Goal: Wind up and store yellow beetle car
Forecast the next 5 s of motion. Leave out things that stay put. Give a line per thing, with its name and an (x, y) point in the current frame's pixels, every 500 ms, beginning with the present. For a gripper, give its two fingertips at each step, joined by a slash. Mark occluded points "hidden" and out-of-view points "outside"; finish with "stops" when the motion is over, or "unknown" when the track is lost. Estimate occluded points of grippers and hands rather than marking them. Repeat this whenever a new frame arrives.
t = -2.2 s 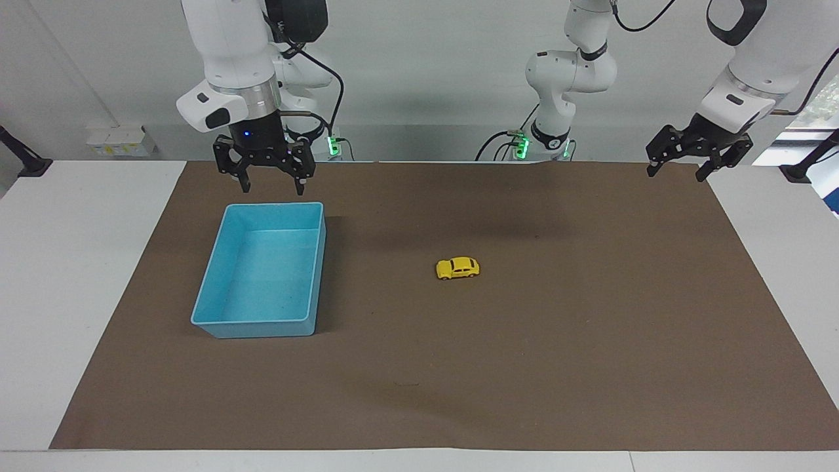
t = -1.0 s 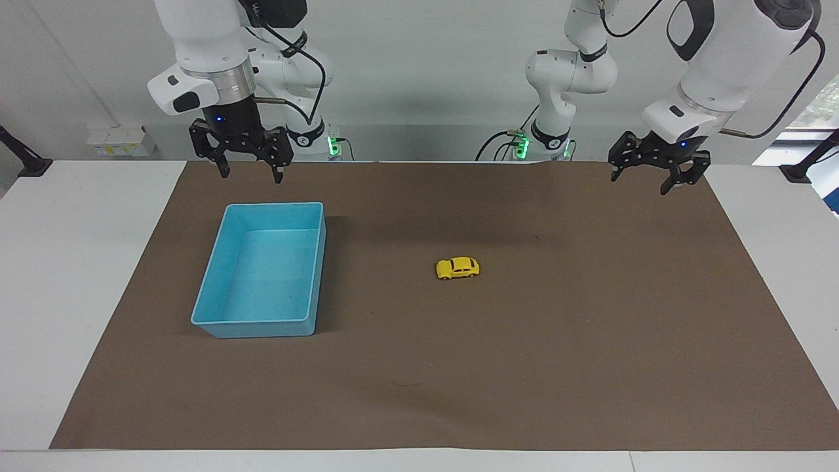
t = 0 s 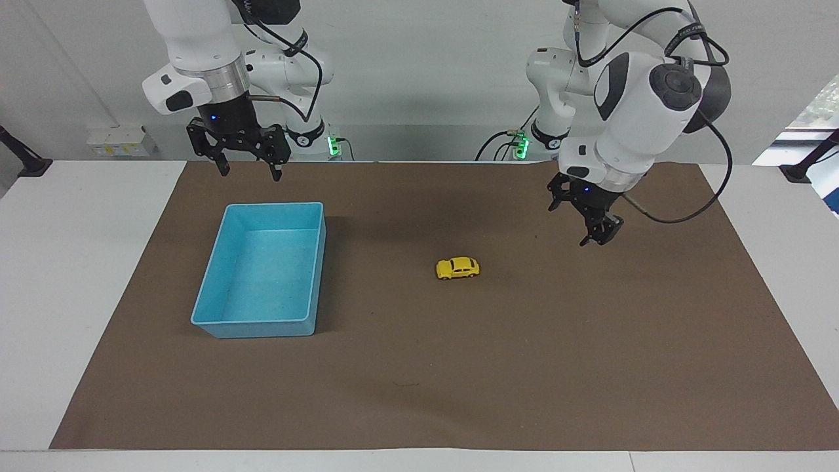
yellow beetle toy car: (458, 267) (458, 267) (458, 267) (458, 267) (458, 267) (462, 266) (472, 266) (483, 267) (495, 267) (506, 267) (511, 267)
robot's left gripper: (555, 210)/(585, 241) (514, 244)/(531, 277) (477, 247)/(488, 278) (456, 250)/(464, 279) (453, 256)/(458, 272) (457, 259)/(461, 271) (471, 259)/(474, 271) (479, 259)/(483, 271) (493, 260)/(497, 273) (502, 260)/(506, 273) (515, 261)/(518, 274)

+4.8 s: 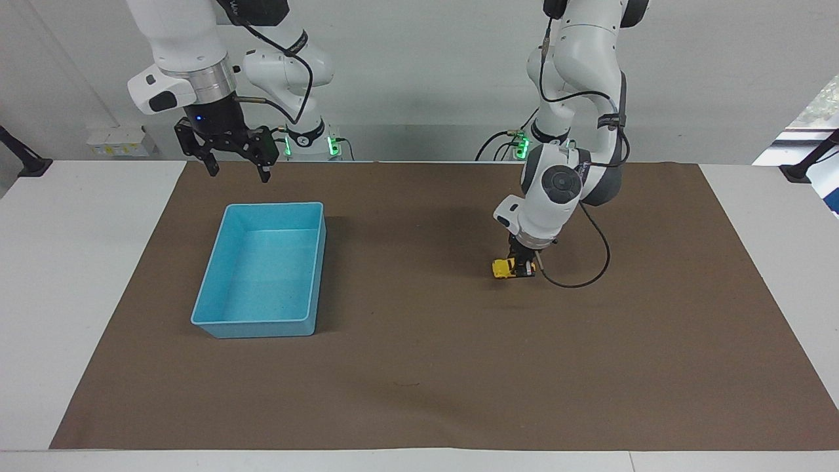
yellow beetle toy car: (514, 267) (505, 267) (446, 267) (356, 267) (345, 267) stops
robot's left gripper: (512, 261)/(514, 273) (517, 255)/(521, 276) (539, 232)/(553, 265) (600, 225)/(635, 252) (659, 224)/(709, 236) (662, 212)/(708, 212) (660, 187)/(706, 188) stops
robot's right gripper: (217, 172)/(264, 179) (217, 172)/(264, 179) (217, 172)/(264, 179) (216, 172)/(264, 178) (212, 172)/(259, 179) (217, 173)/(265, 177) (230, 172)/(276, 154) (259, 175)/(287, 146) (298, 205)/(310, 173) (324, 237)/(330, 205) (333, 253)/(336, 222)

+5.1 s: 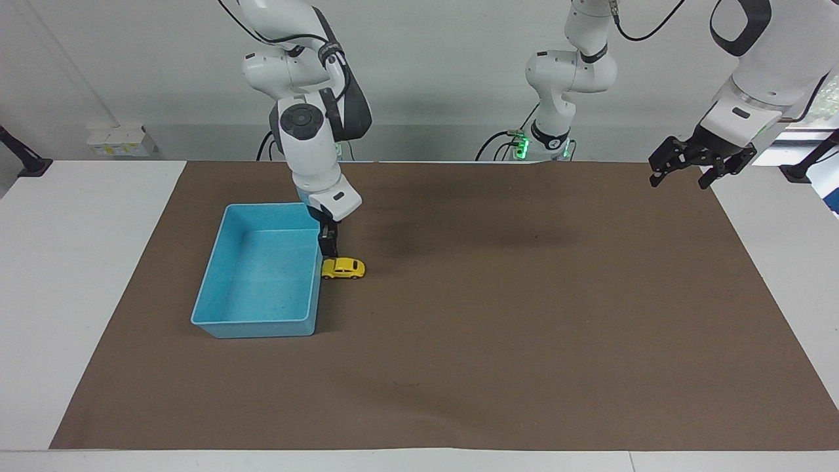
yellow beetle toy car: (342, 267) (342, 268) (344, 270) (349, 269) (352, 267) (352, 264) (346, 255) (308, 248) (271, 249) (267, 253) (272, 256)
robot's right gripper: (334, 255)/(337, 225) (341, 279)/(343, 250) (344, 279)/(344, 264) (350, 276)/(350, 262) (352, 277)/(352, 262) (354, 274)/(355, 259) (348, 266)/(350, 250) (308, 255)/(311, 239) (268, 258)/(270, 241) (264, 260)/(267, 245) (271, 264)/(274, 250)

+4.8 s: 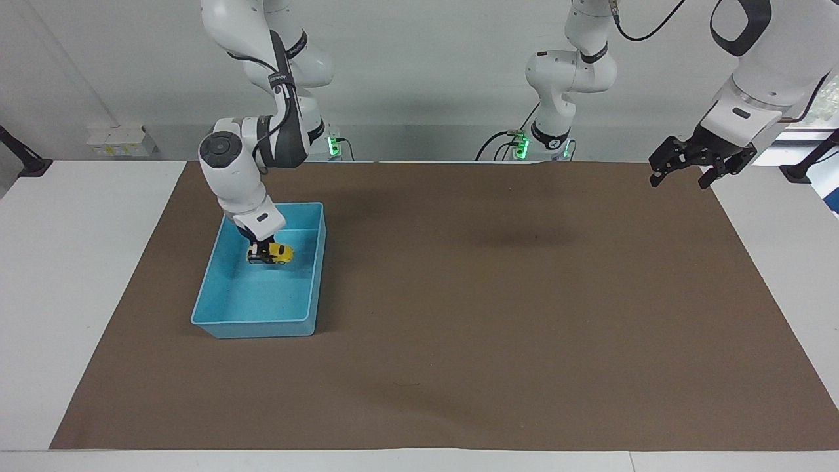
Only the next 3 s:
robot's right gripper: (269, 262)/(271, 247) (274, 269)/(276, 254) (273, 276)/(277, 251) (267, 273)/(274, 241) (262, 256)/(284, 223) (238, 219)/(277, 194) (228, 186)/(276, 182)

